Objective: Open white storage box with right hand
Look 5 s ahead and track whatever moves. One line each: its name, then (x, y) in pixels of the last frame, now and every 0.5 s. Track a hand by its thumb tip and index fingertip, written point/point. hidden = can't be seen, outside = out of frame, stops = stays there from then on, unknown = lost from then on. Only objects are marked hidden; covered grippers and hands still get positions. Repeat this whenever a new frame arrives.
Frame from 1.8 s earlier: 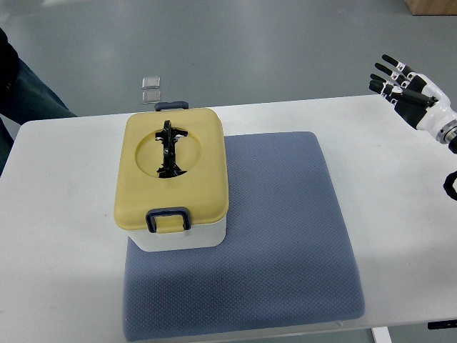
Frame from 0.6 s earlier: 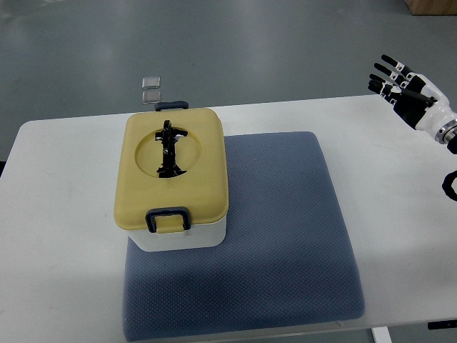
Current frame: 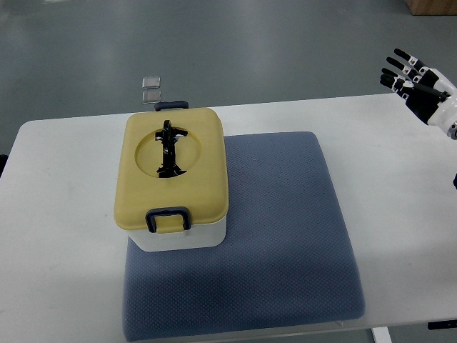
white and black robot hand: (403, 90)/(381, 80) (413, 76)/(388, 69) (421, 54)/(391, 46) (337, 78)/(293, 54) (253, 102)/(194, 62) (202, 124)/(138, 93) (181, 143)/(120, 134) (187, 148)/(133, 144) (178, 144)/(130, 144) (182, 143)/(145, 146) (185, 140)/(156, 143)

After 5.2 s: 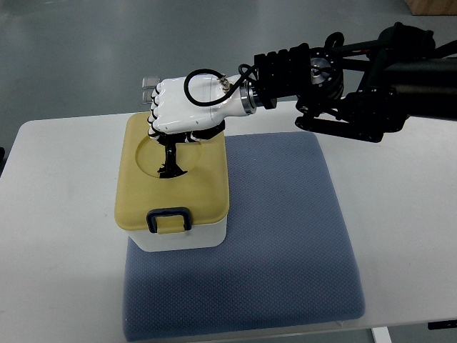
yellow lid with black handle: (172, 169) (172, 169) (172, 171) (173, 174) (175, 176) (182, 169) (211, 129) (273, 115) (278, 170) (277, 202) (276, 205)
white storage box: (174, 185) (174, 186) (174, 187) (169, 189) (155, 189) (144, 189) stops
white and black robot hand: (186, 139)/(160, 142) (181, 138)/(155, 141) (181, 141)/(156, 144) (185, 148)/(163, 151) (188, 150)/(165, 154) (195, 143)/(171, 147) (218, 101)/(191, 102) (277, 84)/(249, 80) (284, 144)/(258, 141) (289, 178)/(246, 171) (303, 169)/(264, 155)

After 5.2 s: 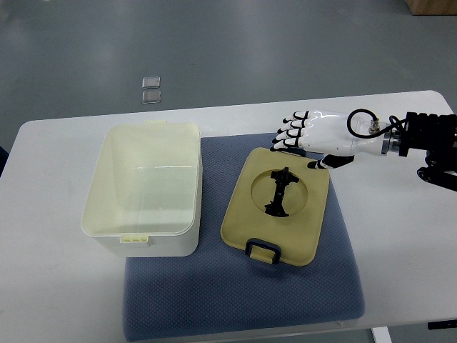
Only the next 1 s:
white and black robot hand: (309, 166)/(271, 149) (320, 135)/(290, 123) (331, 103)/(309, 97)

